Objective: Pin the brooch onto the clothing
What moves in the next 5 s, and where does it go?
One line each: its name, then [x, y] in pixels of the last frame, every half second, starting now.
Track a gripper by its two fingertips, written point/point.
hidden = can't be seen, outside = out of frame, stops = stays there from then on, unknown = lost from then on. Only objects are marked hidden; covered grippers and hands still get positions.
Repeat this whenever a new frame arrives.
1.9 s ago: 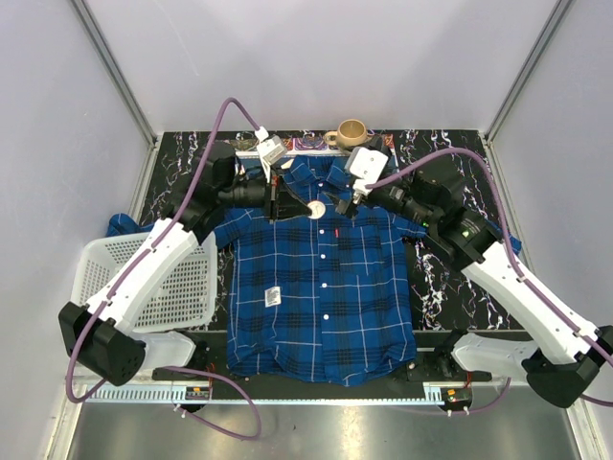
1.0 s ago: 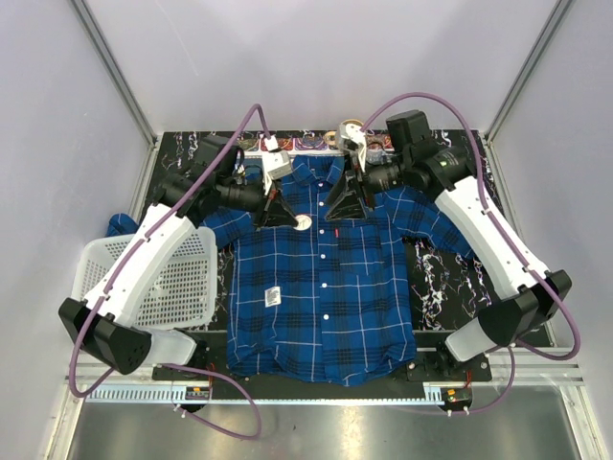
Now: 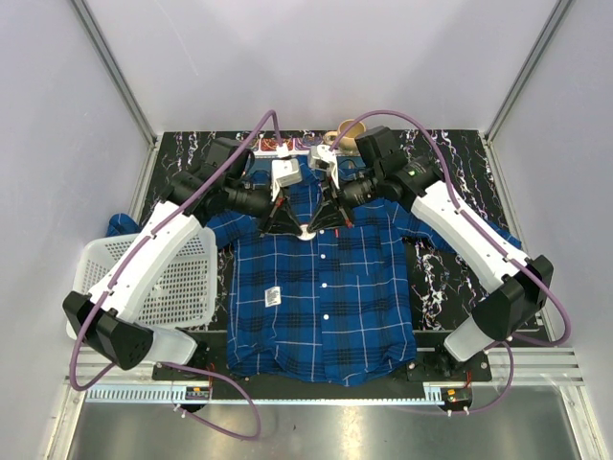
round brooch: [306, 232] [312, 168] [311, 134] [310, 132] [310, 133] hidden [238, 126] [197, 90] [230, 153] [245, 189] [244, 197]
left gripper: [303, 231]/[301, 234] [288, 185]/[285, 191] [299, 148]/[298, 155] [309, 140]/[308, 146] [309, 136]/[309, 140] [277, 158]/[274, 162] [247, 137]/[244, 140] [197, 92]/[194, 94] [231, 154]/[228, 157] [247, 189]/[245, 193] [246, 197]/[244, 200]
right gripper: [309, 226]/[308, 231] [318, 164]/[317, 167] [317, 132]/[317, 135] [316, 130]/[316, 133] [315, 131]/[316, 134] [346, 124]/[348, 129] [348, 130]/[361, 142] [345, 129]/[359, 140] [327, 144]/[336, 150] [308, 165]/[313, 173] [282, 187]/[286, 200]

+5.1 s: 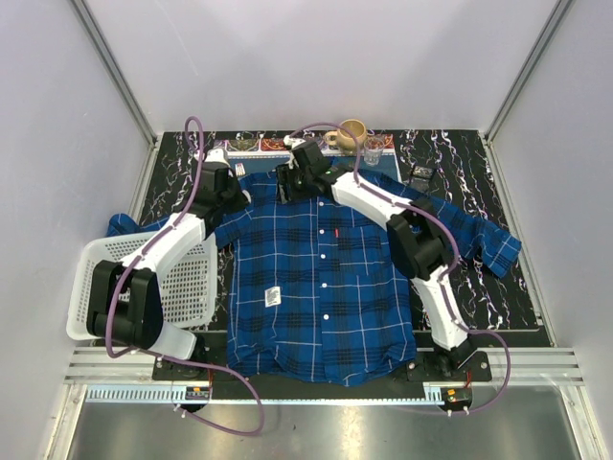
left gripper: [246, 197]/[244, 201] [236, 202]/[233, 206] [238, 207]/[236, 211] [250, 199]/[248, 203] [261, 196]/[259, 200] [273, 196]/[271, 200] [277, 197]/[275, 201] [279, 198]/[277, 202] stops
right gripper: [279, 190]/[283, 203] [269, 196]/[273, 210] [277, 202]/[280, 209] [284, 185]/[286, 189] stops

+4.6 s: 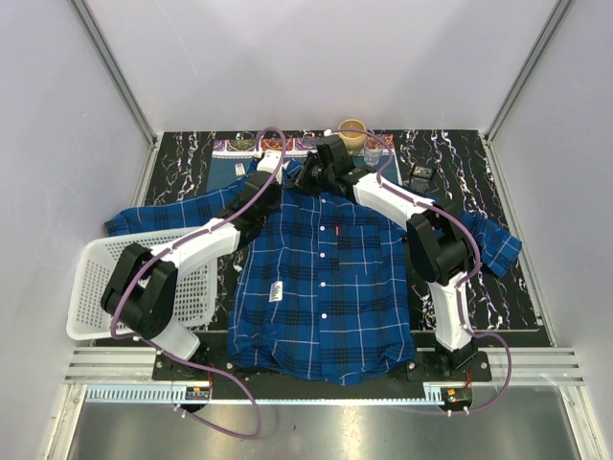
round brooch: hidden hidden hidden hidden hidden [275, 193] [278, 194] [286, 203] [291, 207] stops
left gripper: [281, 199]/[279, 203] [282, 200]/[280, 204] [278, 201]/[276, 205] [274, 201]/[272, 205] [275, 198]/[273, 202] [277, 195]/[275, 198] [279, 195]/[277, 198] [286, 203]/[285, 206] [291, 207]/[290, 210] stops
right gripper: [285, 184]/[287, 187] [285, 184]/[287, 187] [285, 184]/[287, 187] [284, 184]/[286, 187] [284, 184]/[286, 187] [287, 181]/[291, 185] [298, 165]/[310, 174] [314, 174]/[316, 185] [313, 172]/[316, 179] [318, 173]/[321, 182] [327, 177]/[330, 195]

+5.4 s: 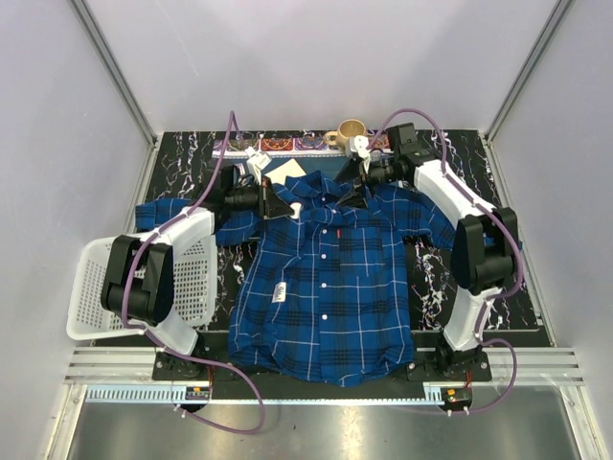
round brooch: [295, 210] [298, 215] [300, 219] [302, 220] [301, 221] [300, 221] [300, 219] [301, 217] stops
left gripper: [294, 210]/[293, 213] [297, 215]/[295, 218] [299, 219]/[297, 222] [300, 219]/[298, 222] [300, 220]/[298, 226] [296, 221]/[295, 233] [297, 217]/[297, 227] [299, 217]/[298, 224] stops
right gripper: [335, 180]/[338, 206] [320, 194]/[326, 214] [307, 206]/[314, 221] [305, 211]/[309, 220] [304, 216]/[306, 220] [304, 217]/[306, 220] [304, 215]/[306, 218] [306, 212]/[309, 220] [309, 208]/[314, 226] [308, 208]/[312, 226] [306, 207]/[310, 220]

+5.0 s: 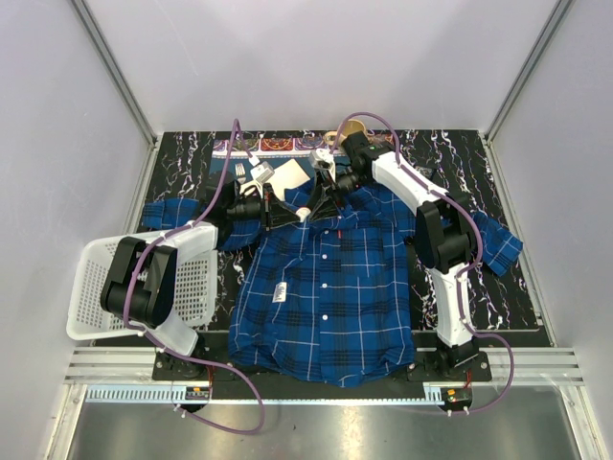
round brooch: [303, 214] [302, 213] [302, 212] [300, 209] [297, 205] [297, 204] [295, 202] [295, 202] [291, 200] stops
left gripper: [300, 217]/[299, 220] [299, 216]/[298, 219] [299, 216]/[298, 219] [298, 214]/[297, 217] [296, 210]/[295, 213] [295, 209]/[294, 212] [294, 208]/[293, 211] [294, 208]/[292, 211] [289, 206]/[288, 209] [285, 204]/[283, 208] [282, 204]/[278, 207]
right gripper: [306, 207]/[310, 220] [305, 207]/[308, 219] [304, 206]/[306, 218] [304, 205]/[304, 214] [301, 203]/[300, 210] [301, 203]/[299, 209] [300, 201]/[298, 207] [300, 200]/[299, 206] [309, 194]/[317, 199] [318, 187]/[335, 191] [334, 182]/[353, 185]

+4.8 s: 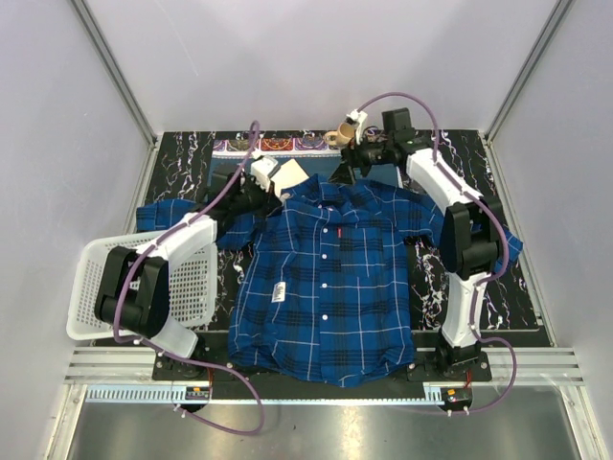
round brooch: [284, 197] [288, 207] [292, 217] [293, 223] [290, 220] [284, 211] [282, 204] stops
left gripper: [283, 202]/[281, 206] [281, 206]/[275, 209] [280, 210]/[269, 211] [279, 212]/[268, 213] [277, 204]/[272, 205] [273, 183]/[268, 186] [270, 179]/[264, 181] [214, 198]/[201, 198] [204, 209]/[194, 216] [175, 218]/[169, 222] [155, 223]/[151, 226]
right gripper: [329, 181]/[350, 185] [339, 183]/[357, 185] [349, 184]/[365, 186] [357, 185]/[369, 186] [369, 180]/[374, 181] [388, 168]/[393, 170] [383, 168]/[391, 169] [361, 182]/[377, 180] [344, 218]/[361, 214] [350, 228]/[365, 221] [351, 230]/[367, 221]

